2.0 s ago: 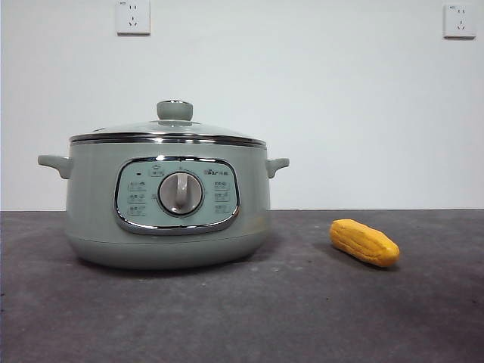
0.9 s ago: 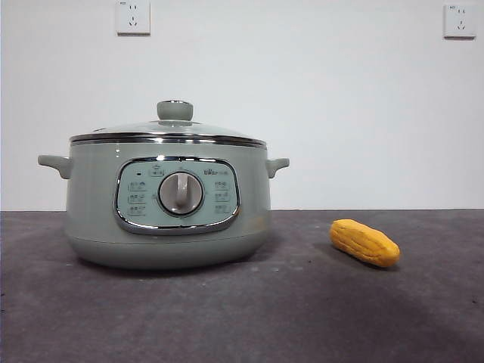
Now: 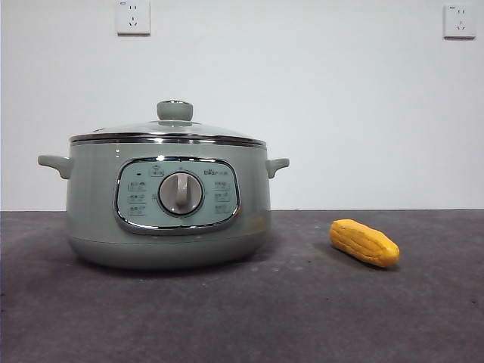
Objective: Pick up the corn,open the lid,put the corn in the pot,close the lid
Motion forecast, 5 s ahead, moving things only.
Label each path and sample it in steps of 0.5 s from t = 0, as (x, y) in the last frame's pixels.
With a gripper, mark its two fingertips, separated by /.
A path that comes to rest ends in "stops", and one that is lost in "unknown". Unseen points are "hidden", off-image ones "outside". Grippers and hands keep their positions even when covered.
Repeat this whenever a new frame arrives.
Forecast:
yellow corn cob: (365, 243) (365, 243) (365, 243) (365, 243) (367, 232) (374, 206) (420, 48) (445, 4) (448, 2) (447, 1) hidden
glass pot lid with knob: (169, 129) (169, 129) (169, 129) (169, 129) (169, 129) (169, 129) (169, 129) (169, 129) (169, 129) (169, 129) (160, 58)
left gripper: outside outside outside outside outside outside (116, 54)/(164, 26) (147, 100)/(194, 90) (158, 118)/(199, 114) (162, 118)/(192, 116) (154, 41)/(182, 38)
right gripper: outside outside outside (349, 219)/(416, 226) (351, 233)/(410, 234) (374, 220)/(408, 215) (423, 57)/(451, 66) outside outside outside outside

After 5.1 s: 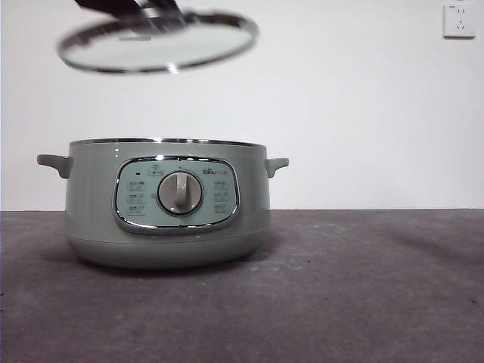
yellow corn cob: hidden (303, 10) (199, 52) hidden hidden hidden hidden hidden hidden hidden hidden
glass pot lid with knob: (157, 39) hidden hidden hidden hidden hidden (81, 9) (121, 51) (153, 107) (170, 125) (171, 127)
left gripper: (151, 21)/(180, 17) outside outside outside outside outside outside outside (147, 90)/(178, 88) (164, 116)/(192, 113) (164, 118)/(192, 115)
right gripper: outside (298, 15)/(320, 33) (185, 104)/(209, 114) (169, 180)/(196, 184) (158, 186)/(206, 195) outside outside outside outside outside outside

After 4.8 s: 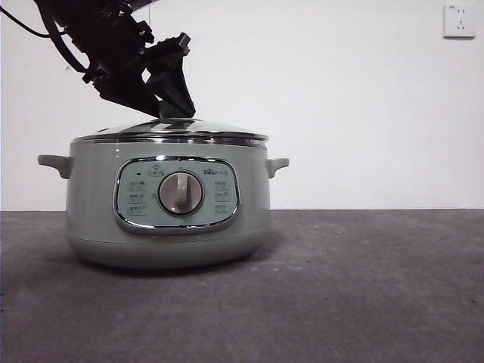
left gripper: (164, 118)/(193, 115) (163, 117)/(192, 114) (159, 113)/(195, 108) (157, 111)/(196, 104) outside outside outside outside outside outside outside

